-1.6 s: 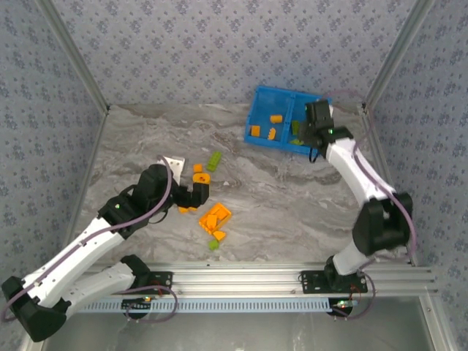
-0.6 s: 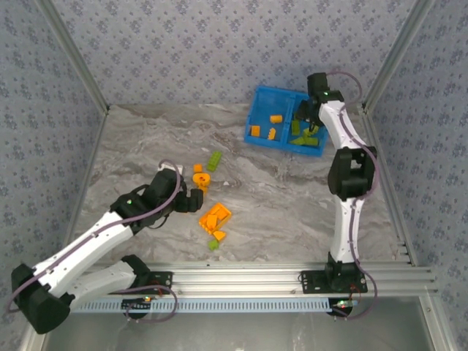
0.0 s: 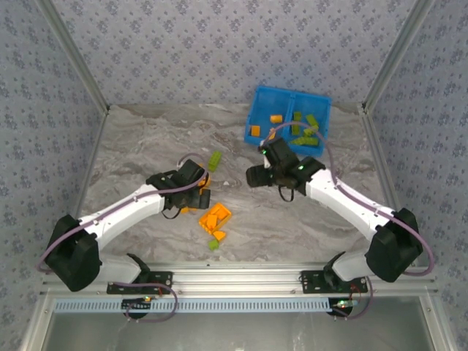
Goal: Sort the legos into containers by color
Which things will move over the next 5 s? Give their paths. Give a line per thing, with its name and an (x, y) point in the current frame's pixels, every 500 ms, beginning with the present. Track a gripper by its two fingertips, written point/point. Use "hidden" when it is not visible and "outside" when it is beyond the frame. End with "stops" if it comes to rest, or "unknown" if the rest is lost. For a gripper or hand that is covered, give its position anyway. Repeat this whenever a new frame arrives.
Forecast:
large orange frame piece: (215, 218) (215, 218) (215, 213) (223, 184) (241, 143) (260, 116) hidden hidden (269, 118) stops
long green brick: (214, 161) (214, 161) (214, 161) (214, 161) (214, 161) (214, 161) (214, 161) (214, 161) (214, 161) (214, 161) (237, 157)
short orange brick: (276, 118) (276, 118) (276, 118) (276, 118) (276, 118) hidden hidden hidden (277, 128) stops
robot's left gripper: (176, 196)/(202, 199) (170, 192)/(198, 192) (167, 196)/(195, 196) (165, 196)/(193, 195) (165, 197)/(192, 195) (165, 197)/(191, 197) (165, 199)/(191, 200) (174, 181)/(201, 182) (201, 152)/(220, 154) (208, 156)/(221, 159) (218, 161)/(224, 162)
robot's right gripper: (252, 176)/(271, 173) (225, 213)/(238, 207) (227, 210)/(229, 208) (233, 186)/(235, 185) (271, 123)/(273, 123) (278, 108)/(280, 108) (271, 112)/(276, 110) (272, 111)/(286, 106) (275, 166)/(299, 159) (291, 184)/(317, 179) (293, 182)/(320, 180)

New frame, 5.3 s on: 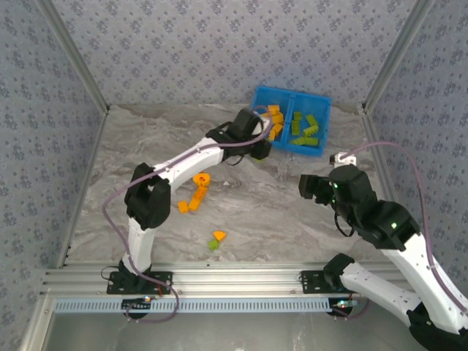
long green brick: (260, 153) hidden (301, 137) (311, 141) (311, 141) (311, 141) (311, 141) (311, 141) (311, 141) hidden hidden
robot's left gripper: (260, 146)/(266, 148) (295, 124)/(301, 128) (301, 112)/(313, 121) (288, 114)/(306, 124) (217, 119)/(242, 128) (163, 187)/(189, 189) (159, 188)/(187, 189) (160, 190)/(187, 190) (161, 189)/(188, 190) (162, 188)/(188, 190) (163, 195)/(188, 196)
robot's right gripper: (306, 177)/(333, 179) (316, 186)/(342, 190) (314, 193)/(341, 197) (313, 195)/(341, 199) (271, 210)/(295, 204) (226, 236)/(243, 225) (214, 237)/(225, 229) (221, 237)/(232, 229) (233, 215)/(240, 211) (266, 118)/(275, 117) (266, 122)/(274, 121)

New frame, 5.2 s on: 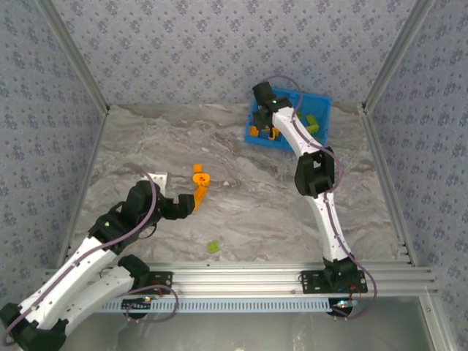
rounded orange printed brick: (201, 178) (201, 178) hidden (205, 178) (210, 177) hidden hidden (264, 129) stops
robot's left gripper: (165, 197)/(191, 197) (180, 178)/(206, 181) (190, 177)/(214, 179) (199, 179)/(211, 178) (232, 147)/(245, 147) (264, 119)/(276, 121) (263, 114)/(280, 118) (250, 109)/(275, 113) (187, 146)/(213, 147) (184, 170)/(205, 167) (192, 170)/(199, 169)
robot's right gripper: (262, 123)/(273, 121) (262, 122)/(275, 119) (269, 180)/(295, 175) (277, 187)/(305, 184) (288, 182)/(317, 182) (294, 184)/(324, 186) (296, 188)/(325, 191) (294, 189)/(324, 191) (289, 188)/(317, 191) stops

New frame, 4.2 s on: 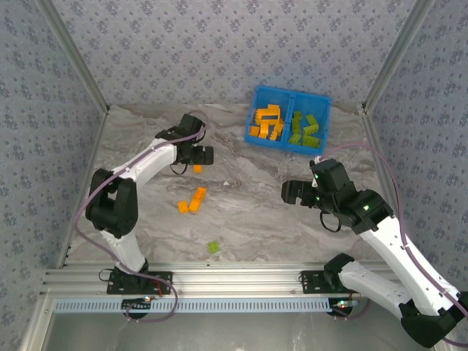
small orange square brick: (197, 168) hidden hidden hidden hidden (267, 135) stops
orange rectangular brick: (200, 194) (200, 194) (200, 194) (200, 194) (200, 194) (200, 194) hidden hidden hidden hidden (234, 161)
robot's left gripper: (183, 159)/(207, 159) (188, 172)/(202, 169) (196, 167)/(202, 166) (252, 127)/(259, 128) (265, 118)/(275, 120) (260, 120)/(273, 122) (210, 155)/(225, 159) (193, 196)/(213, 201) (195, 194)/(204, 196) (200, 194)/(207, 195) (234, 156)/(240, 158)

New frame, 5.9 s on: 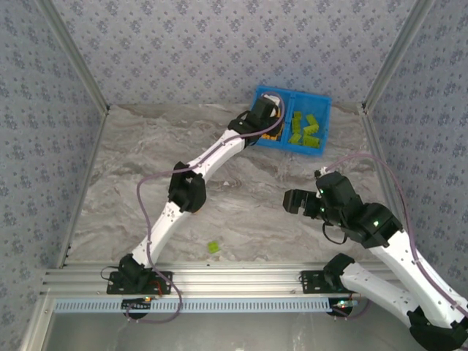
small green square brick: (214, 247) (214, 247) hidden hidden hidden hidden hidden hidden (301, 135) hidden (301, 135)
robot's left gripper: (267, 119)/(277, 121) (262, 110)/(274, 112) (196, 136)/(219, 141) (160, 180)/(188, 184) (159, 187)/(187, 191) (159, 183)/(187, 186) (163, 184)/(190, 187) (169, 199)/(194, 199) (172, 202)/(197, 200) (187, 203)/(203, 206) (191, 201)/(203, 204)
robot's right gripper: (288, 198)/(315, 202) (284, 198)/(311, 201) (232, 234)/(257, 221) (208, 253)/(228, 238) (215, 248)/(222, 244) (234, 212)/(242, 209) (302, 145)/(309, 147) (299, 128)/(309, 131) (297, 126)/(310, 131) (288, 144)/(311, 148) (288, 149)/(311, 152)

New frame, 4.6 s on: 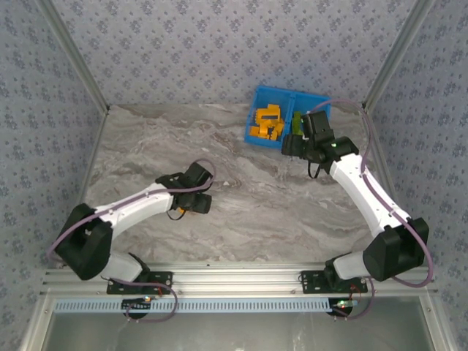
robot's left gripper: (188, 201)/(204, 204) (191, 200)/(202, 203) (198, 204)/(203, 205) (228, 167)/(231, 168) (270, 126)/(273, 127) (269, 127)/(279, 130) (236, 127)/(252, 130) (169, 201)/(191, 198) (164, 220)/(186, 206) (173, 217)/(183, 211) (184, 197)/(190, 194)
robot's right gripper: (288, 145)/(312, 149) (288, 149)/(311, 152) (288, 149)/(311, 152) (297, 145)/(323, 150) (305, 156)/(331, 162) (308, 164)/(334, 172) (303, 161)/(329, 169) (284, 156)/(310, 162) (277, 155)/(303, 160) (280, 156)/(306, 161) (281, 157)/(308, 161)

